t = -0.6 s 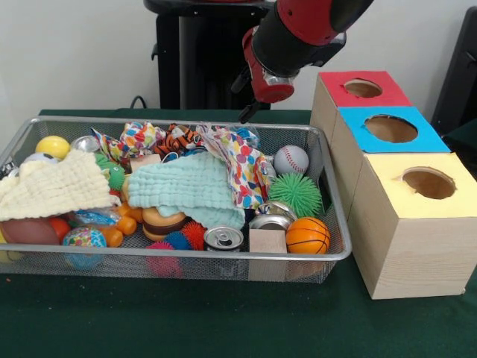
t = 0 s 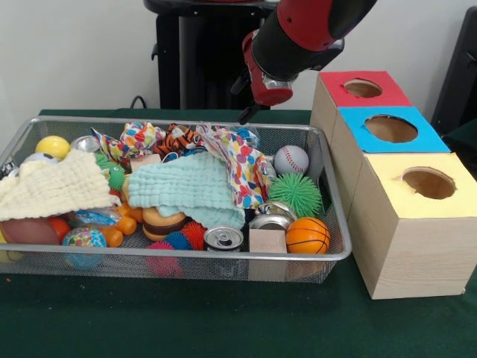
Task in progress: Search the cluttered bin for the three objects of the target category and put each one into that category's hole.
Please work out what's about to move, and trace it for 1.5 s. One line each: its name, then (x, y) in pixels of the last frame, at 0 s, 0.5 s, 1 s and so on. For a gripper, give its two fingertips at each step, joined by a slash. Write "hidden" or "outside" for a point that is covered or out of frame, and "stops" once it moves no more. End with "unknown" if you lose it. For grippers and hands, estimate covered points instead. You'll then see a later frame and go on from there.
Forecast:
gripper: (237, 114)/(231, 92) (238, 116)/(233, 94) (237, 139)/(230, 118) (240, 150)/(233, 129)

